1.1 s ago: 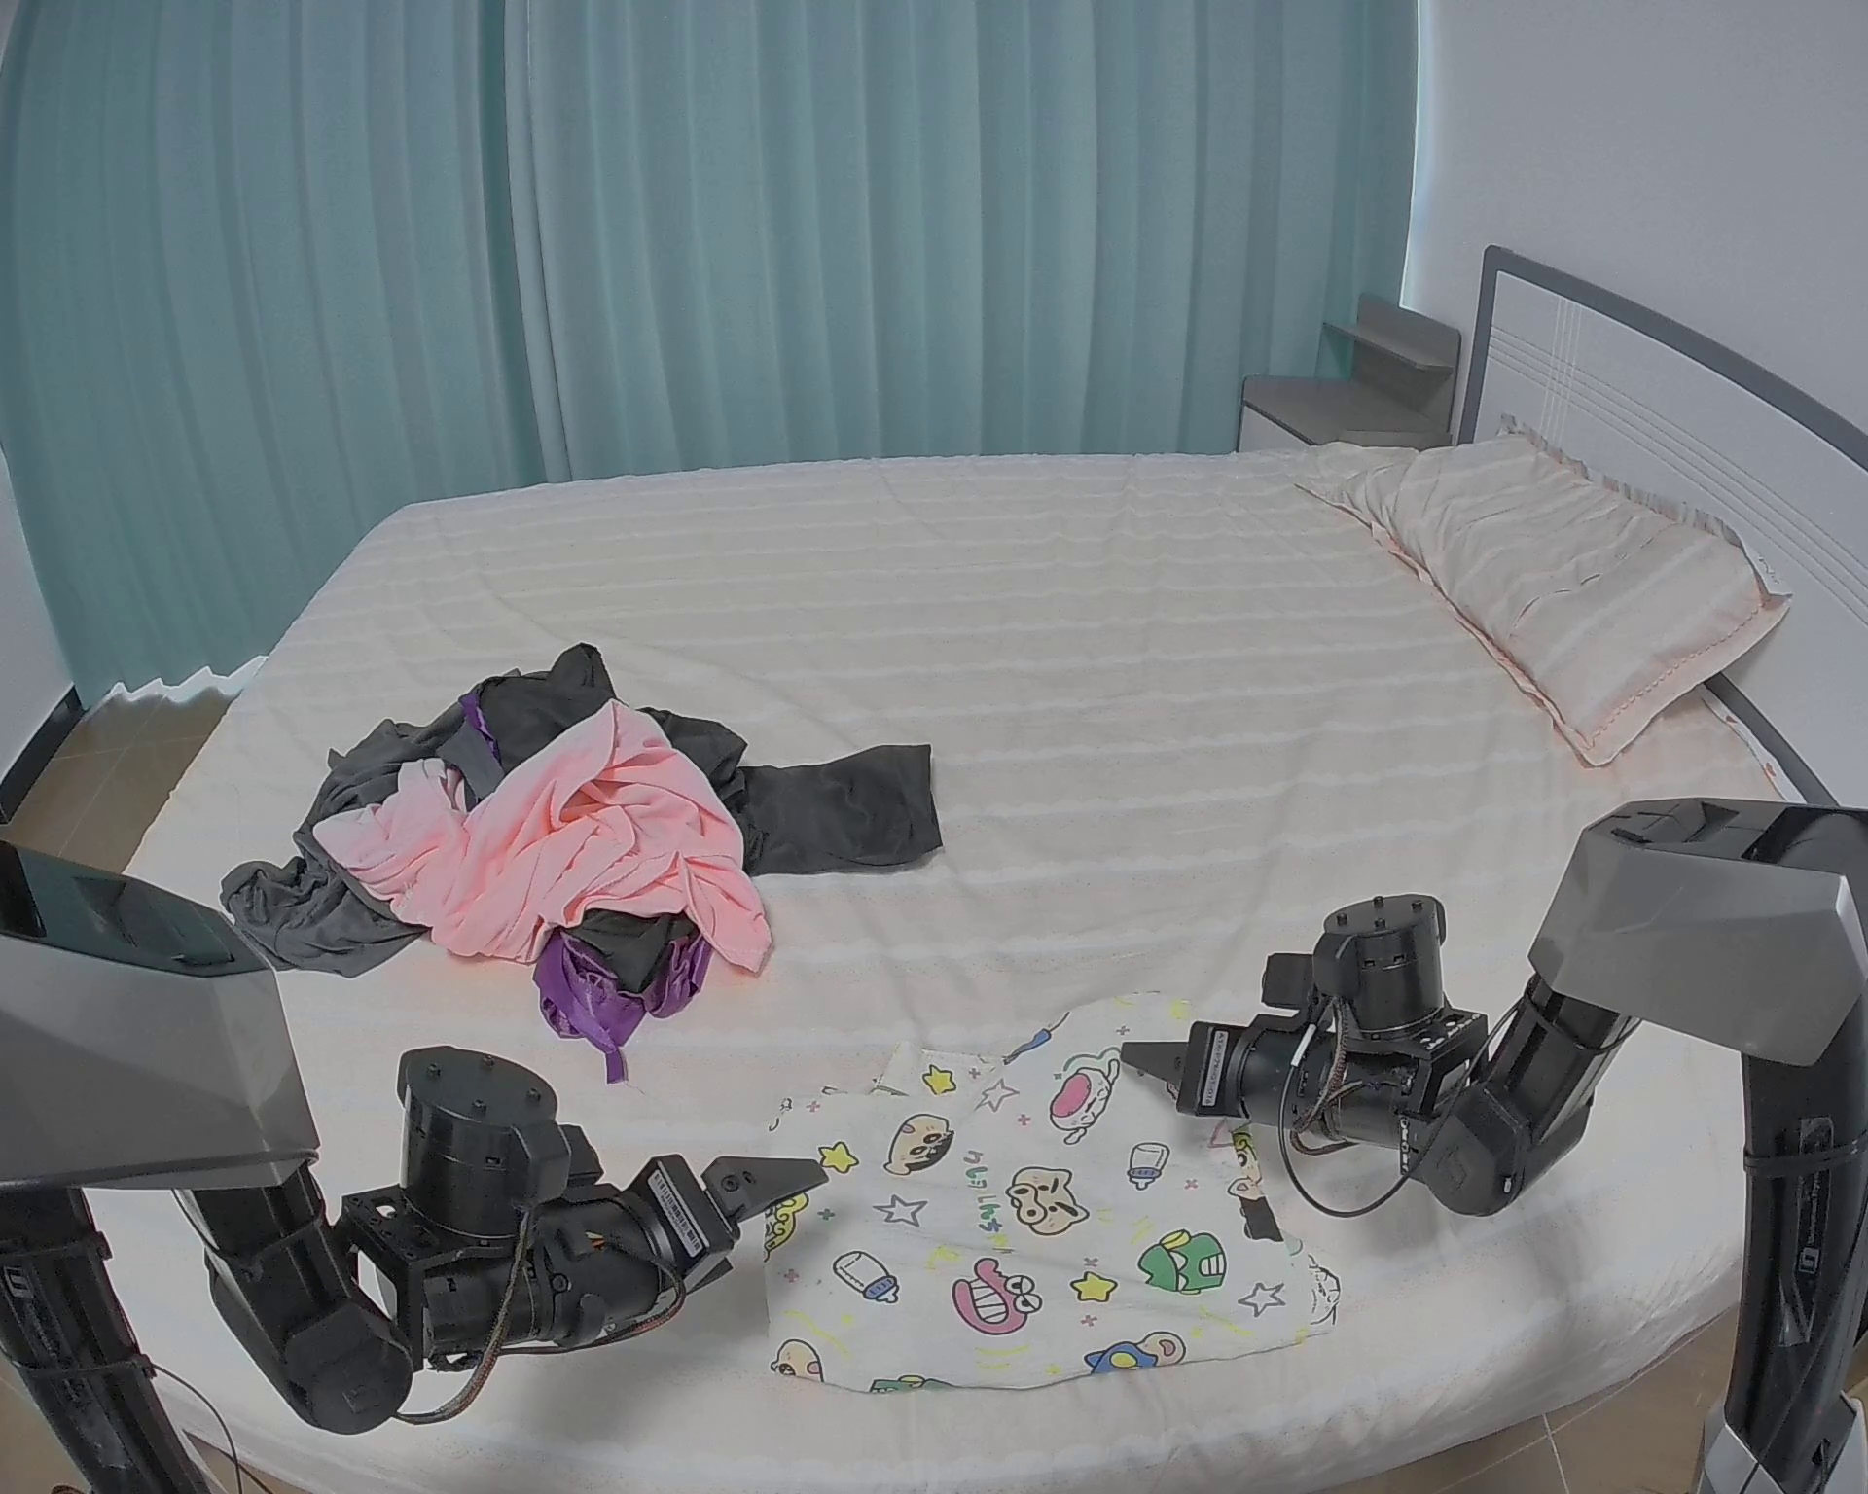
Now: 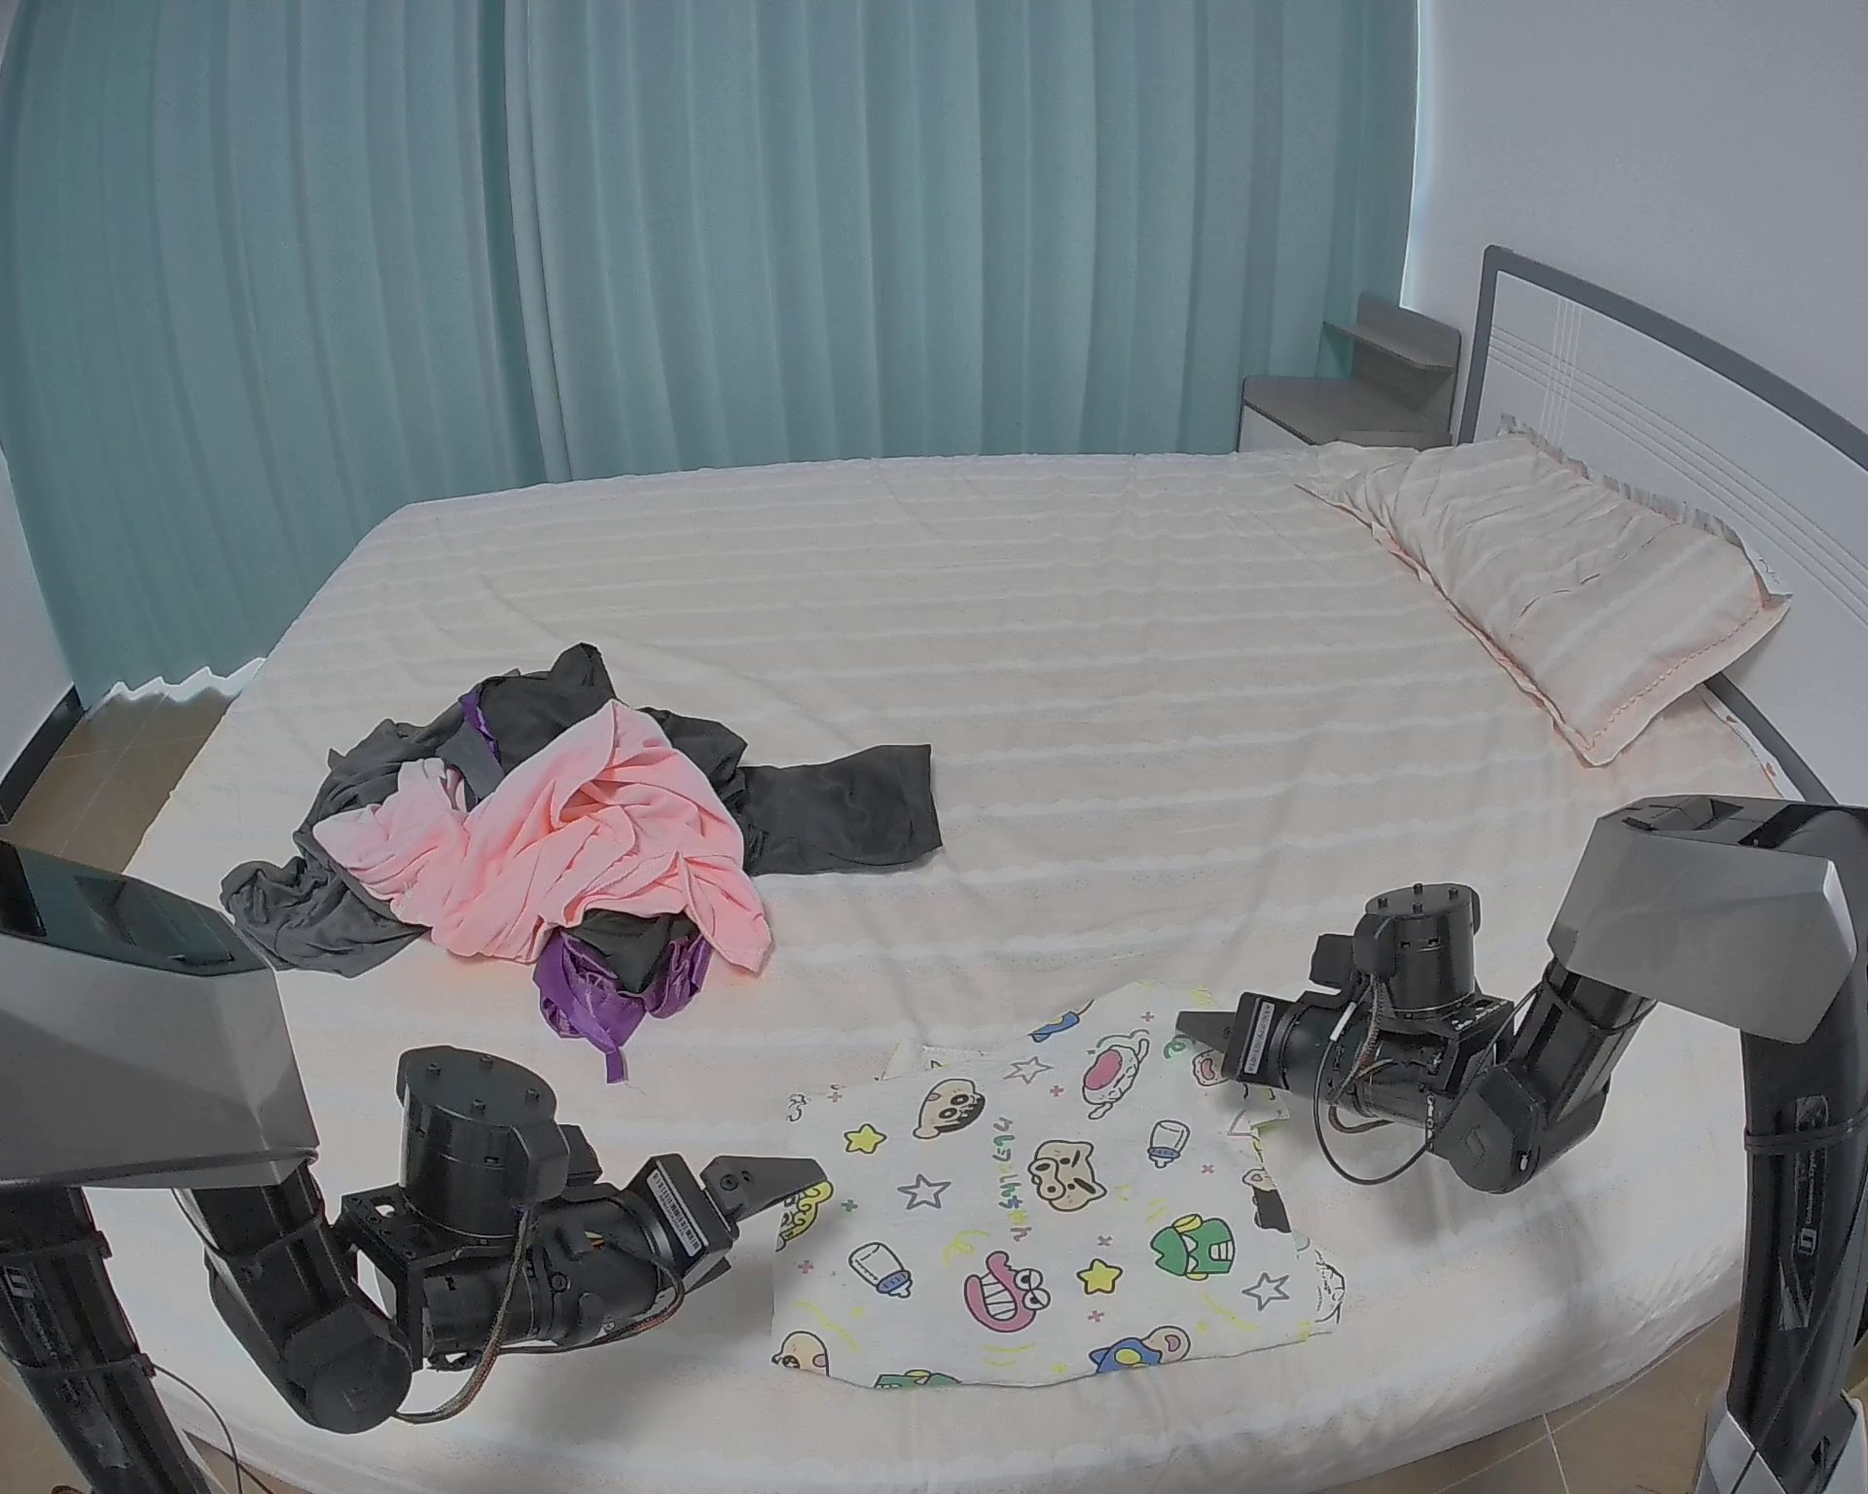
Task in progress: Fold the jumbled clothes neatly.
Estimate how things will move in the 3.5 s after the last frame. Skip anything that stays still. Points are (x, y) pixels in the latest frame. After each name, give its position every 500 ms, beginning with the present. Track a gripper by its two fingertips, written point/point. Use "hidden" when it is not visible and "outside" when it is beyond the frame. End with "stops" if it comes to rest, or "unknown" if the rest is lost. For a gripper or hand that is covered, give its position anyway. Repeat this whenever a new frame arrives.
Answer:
robot's left gripper: (725, 1259)/(816, 1172) (667, 1171)/(743, 1074) (432, 987)/(513, 892) (135, 967)/(223, 898) outside/(58, 1092) outside/(17, 1169) outside/(11, 1153) (64, 1229)/(188, 1287)
robot's right gripper: (1188, 1017)/(1229, 1026) (1279, 912)/(1374, 955) (1492, 911)/(1576, 955) (1652, 986)/(1726, 1007) (1707, 1217)/(1797, 1170) (1752, 1274)/(1858, 1202) (1743, 1273)/(1851, 1187) (1755, 1259)/(1855, 1189)

